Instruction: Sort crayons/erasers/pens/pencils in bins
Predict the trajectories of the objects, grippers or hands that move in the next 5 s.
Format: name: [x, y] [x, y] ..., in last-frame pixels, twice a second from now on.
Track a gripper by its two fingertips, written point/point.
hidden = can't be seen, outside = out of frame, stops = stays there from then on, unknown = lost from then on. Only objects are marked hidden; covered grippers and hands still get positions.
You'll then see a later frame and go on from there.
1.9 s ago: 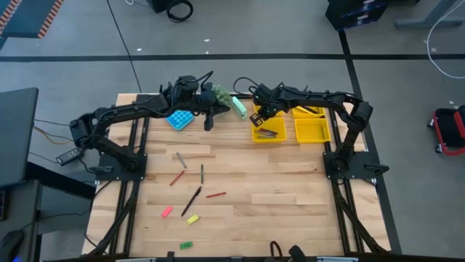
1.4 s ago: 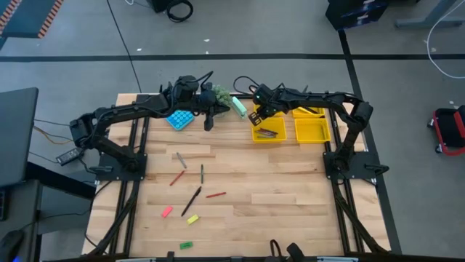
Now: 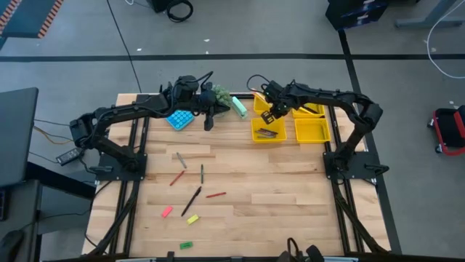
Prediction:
robot's left gripper: [230, 108]/[230, 109] [230, 108]/[230, 109] [229, 107]/[229, 108] [229, 106]/[229, 107] [229, 106]/[229, 107] [229, 106]/[229, 107] [228, 104]/[229, 105] [228, 109]/[228, 110] [223, 112]/[223, 112] [212, 114]/[212, 115] [203, 134]/[203, 135]
robot's right gripper: [275, 115]/[276, 114] [273, 114]/[274, 114] [270, 111]/[271, 110] [272, 80]/[274, 80] [268, 85]/[269, 85] [267, 89]/[268, 88] [266, 86]/[267, 85] [258, 112]/[259, 111] [253, 128]/[254, 127] [242, 137]/[242, 136] [231, 164]/[231, 162]

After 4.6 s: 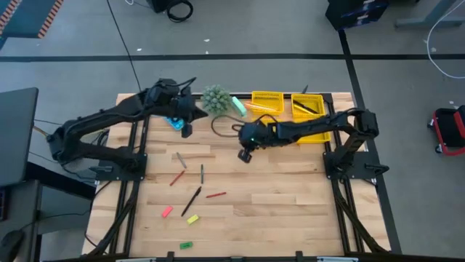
robot's left gripper: [208, 115]/[208, 116] [201, 136]/[201, 137] [186, 154]/[188, 157] [188, 163]/[193, 168] [194, 172]/[198, 176] [198, 183]/[203, 186] [198, 188]/[202, 191] [201, 190]/[204, 192] [198, 189]/[201, 191] stops
robot's right gripper: [240, 142]/[241, 141] [232, 164]/[231, 162] [242, 164]/[242, 162] [258, 172]/[258, 170] [259, 174]/[259, 172] [262, 177]/[261, 174] [263, 177]/[262, 174] [264, 178]/[263, 175] stops

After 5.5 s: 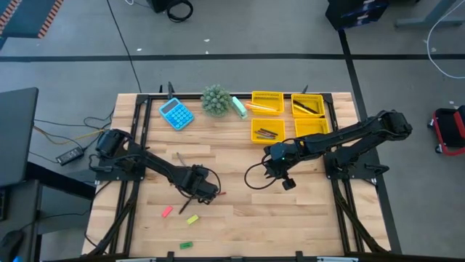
black pen: [190, 199] [189, 194] [213, 176] [237, 159] [242, 155] [242, 155] [242, 155] [242, 155] [242, 155] [241, 153] hidden
robot's left gripper: [196, 189]/[197, 190] [198, 184]/[199, 185] [220, 158]/[220, 159] [237, 140]/[237, 141] [230, 130]/[230, 130] [235, 108]/[235, 109] [230, 110]/[230, 111] [218, 112]/[218, 113] [216, 112]/[216, 112] [216, 118]/[216, 118] [216, 121]/[216, 121]
robot's right gripper: [267, 179]/[265, 176] [268, 176]/[267, 174] [278, 166]/[277, 163] [290, 156]/[290, 153] [266, 154]/[266, 150] [255, 153]/[255, 145] [250, 160]/[251, 153] [251, 160]/[253, 154] [253, 162]/[254, 160] [252, 162]/[253, 160] [259, 140]/[260, 138]

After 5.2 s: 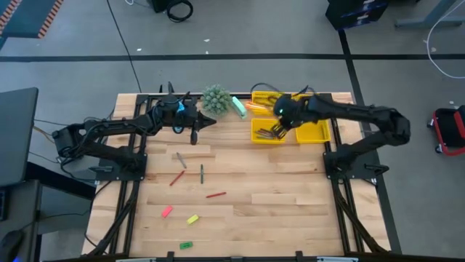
robot's left gripper: [216, 122]/[216, 122] [218, 128]/[217, 128] [219, 137]/[219, 138] [220, 140]/[220, 141] [220, 141]/[220, 141] [220, 142]/[220, 142] [220, 144]/[220, 145] [218, 145]/[218, 146] [202, 135]/[202, 135] [191, 139]/[191, 139] [188, 143]/[188, 144]
robot's right gripper: [281, 124]/[283, 123] [310, 107]/[311, 106] [316, 108]/[318, 106] [316, 111]/[318, 109] [316, 114]/[317, 112] [313, 109]/[315, 107] [311, 109]/[314, 106] [294, 117]/[297, 114] [256, 151]/[257, 147] [224, 174]/[224, 170] [222, 192]/[222, 188]

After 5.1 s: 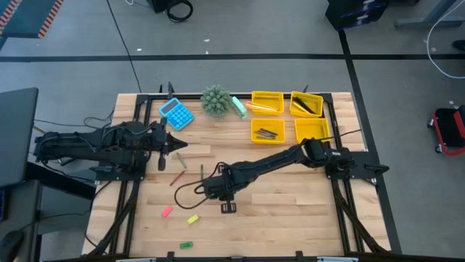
robot's right gripper: [222, 195]/[222, 191] [223, 194]/[222, 190] [223, 196]/[223, 192] [226, 196]/[226, 192] [226, 193]/[226, 191] [246, 175]/[246, 174] [258, 148]/[259, 147] [274, 132]/[274, 130] stops

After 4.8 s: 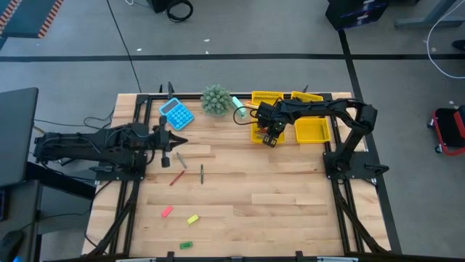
robot's left gripper: [188, 140]/[188, 141] [193, 133]/[193, 134] [194, 133]/[195, 134] [191, 123]/[192, 126] [197, 126]/[199, 132] [193, 138]/[195, 143] [194, 150]/[197, 154] [200, 158]/[203, 160] [202, 168]/[206, 170] [200, 171]/[203, 173] [200, 172]/[203, 174]
robot's right gripper: [272, 134]/[272, 132] [271, 134]/[272, 133] [270, 134]/[272, 131] [251, 133]/[253, 129] [239, 139]/[241, 135] [241, 148]/[244, 144] [239, 136]/[241, 132] [244, 132]/[247, 128] [252, 138]/[254, 134] stops

